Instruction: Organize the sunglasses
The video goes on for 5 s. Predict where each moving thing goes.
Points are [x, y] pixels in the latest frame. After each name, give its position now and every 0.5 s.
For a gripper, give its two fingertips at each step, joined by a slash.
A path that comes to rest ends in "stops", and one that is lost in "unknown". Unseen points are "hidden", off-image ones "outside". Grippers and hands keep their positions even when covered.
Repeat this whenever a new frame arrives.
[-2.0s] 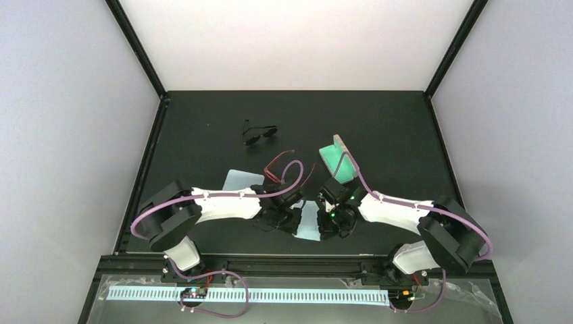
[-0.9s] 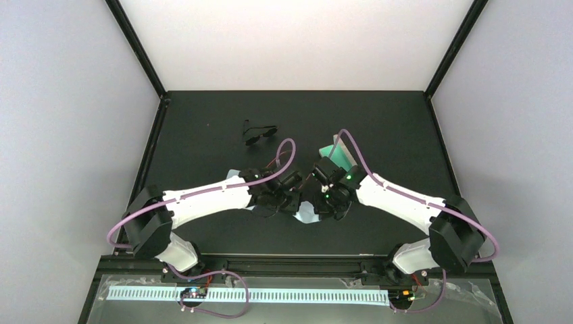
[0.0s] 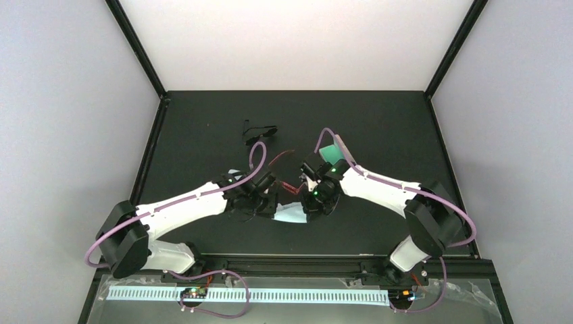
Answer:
left gripper: [271, 218]/[275, 216] [271, 228]/[275, 226] [273, 231]/[280, 228] [276, 236]/[285, 232] [277, 243]/[287, 238] [278, 247]/[285, 241] [279, 244]/[283, 240] [280, 240]/[284, 237] [279, 234]/[282, 232] [278, 230]/[282, 228] [278, 226]/[282, 224]
right gripper: [305, 219]/[308, 221] [308, 230]/[311, 231] [302, 216]/[308, 223] [301, 211]/[307, 220] [301, 207]/[308, 216] [303, 204]/[310, 211] [305, 202]/[312, 208] [307, 201]/[312, 206] [308, 201]/[312, 205] [309, 201]/[312, 203] [310, 198]/[314, 200]

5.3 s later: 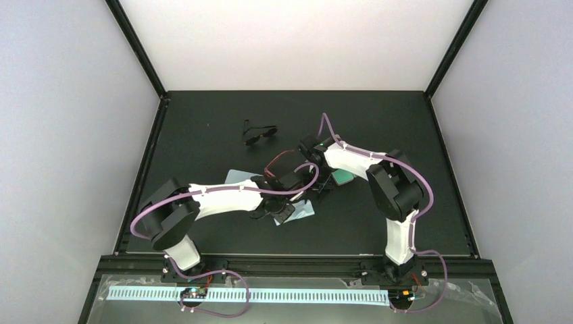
light blue cleaning cloth: [293, 211] [293, 211] [293, 211] [293, 211] [294, 211] [299, 209] [306, 209] [312, 209] [314, 209] [315, 207] [317, 205]
left gripper: [278, 223]/[282, 221] [278, 214]/[283, 212] [269, 214]/[275, 210] [271, 216]/[279, 210] [275, 223]/[284, 216] [277, 230]/[284, 225] [279, 237]/[284, 234] [285, 235]/[290, 233] [287, 232]/[292, 230] stops
right gripper: [311, 196]/[316, 199] [315, 185]/[323, 192] [312, 185]/[325, 195] [313, 190]/[324, 201] [315, 194]/[325, 204] [316, 196]/[325, 204] [318, 197]/[324, 203] [324, 198]/[329, 202] [326, 198]/[331, 202] stops

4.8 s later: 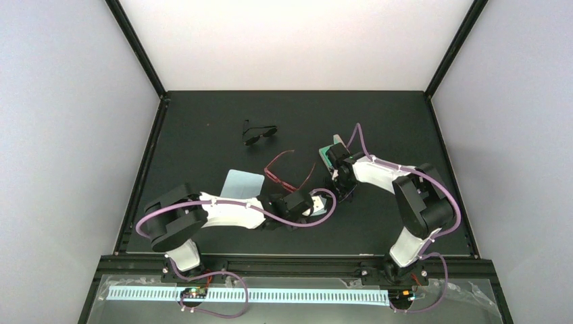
light blue cleaning cloth: [316, 206] [319, 204] [324, 197] [325, 190] [325, 180] [325, 176] [325, 173] [329, 171] [332, 170] stops
left gripper: [289, 229]/[294, 227] [291, 225]/[296, 223] [300, 209]/[304, 207] [314, 184]/[317, 182] [316, 172]/[319, 170] [317, 167]/[320, 165] [317, 163]/[320, 161] [320, 159]/[323, 158] [322, 156]/[326, 156] stops
right gripper: [329, 198]/[332, 201] [330, 197]/[333, 200] [333, 191]/[335, 195] [335, 184]/[337, 188] [334, 178]/[337, 182] [334, 178]/[337, 182] [336, 179]/[338, 182] [340, 177]/[342, 181] [343, 176]/[345, 179] [346, 175]/[348, 178] [349, 173]/[351, 178]

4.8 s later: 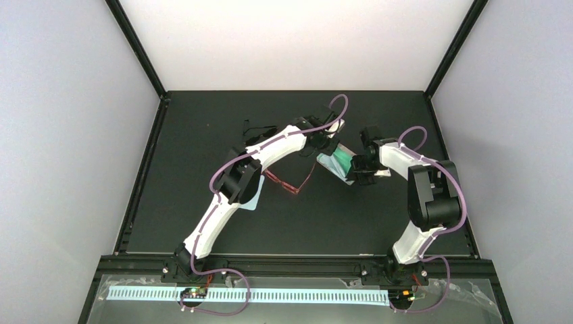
left gripper: [324, 155]/[329, 155] [324, 154]/[331, 156] [322, 150]/[333, 153] [317, 144]/[328, 148] [294, 153]/[305, 156] [256, 167]/[268, 168] [254, 164]/[269, 164] [252, 162]/[270, 164] [257, 163]/[269, 166] [264, 166]/[268, 167] [261, 167]/[265, 168]
right gripper: [347, 175]/[349, 178] [352, 169]/[354, 177] [356, 162]/[360, 174] [362, 163]/[368, 177] [368, 168]/[377, 178] [369, 175]/[379, 183] [366, 183]/[377, 189] [362, 190]/[374, 195] [361, 191]/[372, 195] stops

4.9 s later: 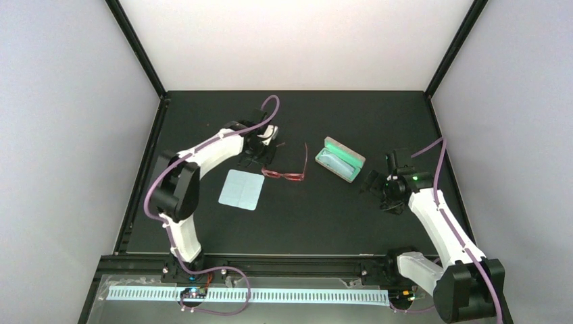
red sunglasses: [285, 166] [280, 166] [285, 172] [289, 178] [293, 175] [292, 175] [290, 175] [290, 177] [290, 177] [291, 177] [290, 172]
left gripper: [262, 166]/[266, 167] [253, 172]/[258, 173] [258, 182]/[262, 182] [262, 188]/[266, 189] [266, 185]/[270, 185] [266, 186]/[271, 186] [267, 186]/[271, 186] [270, 181]/[274, 182] [273, 178]/[277, 178] [274, 178]/[278, 178] [272, 174]/[276, 175]
right gripper: [360, 189]/[371, 192] [357, 180]/[368, 185] [341, 174]/[351, 180] [325, 170]/[333, 176] [316, 168]/[320, 175] [316, 167]/[320, 174] [314, 166]/[319, 174] [305, 173]/[310, 179] [299, 180]/[304, 185] [294, 179]/[300, 184] [302, 165]/[309, 171]

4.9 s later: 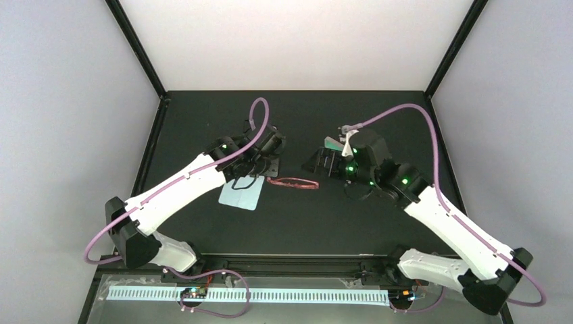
red sunglasses: [290, 174] [293, 159] [299, 159] [299, 158] [297, 157] [298, 156] [300, 157] [301, 158] [303, 160] [298, 162] [293, 162]
left gripper: [271, 175]/[276, 176] [275, 163]/[279, 163] [280, 161]/[284, 159] [279, 164]/[286, 157] [280, 164]/[289, 155] [282, 164]/[290, 157] [289, 165]/[294, 160] [279, 161]/[284, 152] [271, 154]/[276, 144] [280, 162]/[283, 152] [292, 167]/[296, 161]
right gripper: [301, 166]/[307, 171] [311, 160]/[318, 168] [308, 156]/[316, 166] [306, 154]/[313, 162] [305, 154]/[310, 160] [303, 150]/[307, 158] [303, 151]/[307, 158] [304, 152]/[308, 158] [307, 156]/[310, 162] [302, 157]/[305, 162] [293, 155]/[297, 161]

